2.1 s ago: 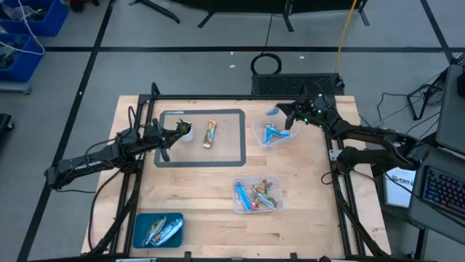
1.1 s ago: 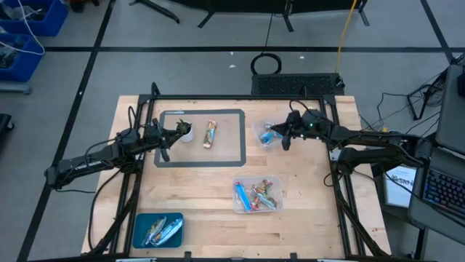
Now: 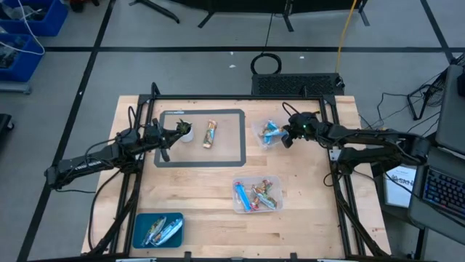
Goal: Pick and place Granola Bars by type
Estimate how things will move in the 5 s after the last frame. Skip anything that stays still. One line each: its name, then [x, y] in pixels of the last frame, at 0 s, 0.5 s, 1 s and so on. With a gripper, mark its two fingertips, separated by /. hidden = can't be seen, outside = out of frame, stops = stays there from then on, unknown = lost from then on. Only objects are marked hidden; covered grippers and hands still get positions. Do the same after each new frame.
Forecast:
robot's left gripper: [182, 131]/[183, 135] [182, 131]/[183, 135] [183, 136]/[184, 139] [185, 138]/[187, 140] [200, 129]/[206, 136] [201, 129]/[207, 134] [206, 134]/[211, 138] [205, 137]/[210, 142] stops
robot's right gripper: [284, 125]/[284, 125] [280, 121]/[284, 117] [269, 123]/[272, 118] stops

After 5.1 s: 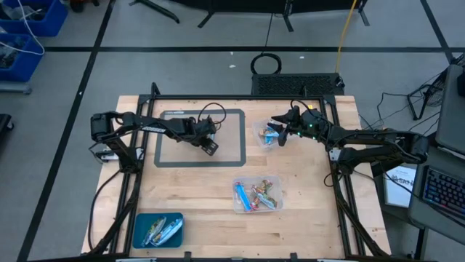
blue and orange granola bar: [210, 134] [210, 134] hidden hidden hidden [209, 135] hidden hidden [225, 133] [229, 135] [234, 136]
robot's left gripper: [205, 140]/[210, 144] [204, 140]/[209, 145] [206, 144]/[206, 144] [210, 141]/[210, 141] [210, 140]/[211, 141] [207, 136]/[213, 142] [204, 137]/[209, 141] [207, 139]/[207, 140] [222, 135]/[222, 135] [236, 140]/[236, 140] [229, 139]/[228, 139]

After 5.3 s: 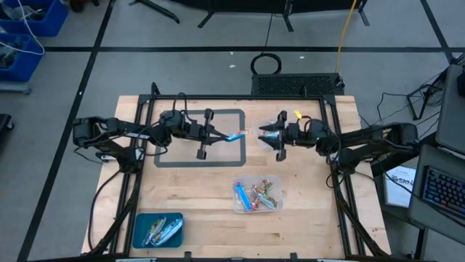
blue and orange granola bar: [236, 137] [237, 137] [238, 138] [239, 137] [241, 134] [248, 130] [261, 125] [274, 129] [276, 132] [279, 132] [282, 133]
robot's left gripper: [228, 138]/[228, 138] [229, 139]/[229, 139] [229, 139]/[229, 140] [229, 139]/[229, 140] [230, 138]/[229, 141] [224, 133]/[223, 137] [220, 129]/[220, 134] [220, 128]/[220, 132] [219, 127]/[220, 132] [217, 130]/[217, 134] [202, 132]/[202, 136]
robot's right gripper: [259, 134]/[260, 126] [252, 137]/[253, 127] [249, 134]/[250, 125] [249, 132]/[250, 128] [250, 129]/[250, 129] [253, 122]/[253, 122] [265, 117]/[265, 117] [279, 123]/[279, 123] [285, 125]/[285, 124] [281, 124]/[285, 120] [283, 122]/[290, 114]

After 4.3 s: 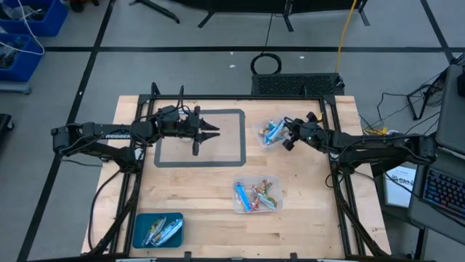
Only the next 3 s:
robot's left gripper: [220, 129]/[220, 133] [208, 129]/[208, 134] [192, 134]/[192, 139] [184, 137]/[184, 141] stops
robot's right gripper: [286, 123]/[287, 122] [281, 124]/[287, 117] [286, 128]/[290, 118] [298, 131]/[302, 121] [296, 133]/[300, 124] stops

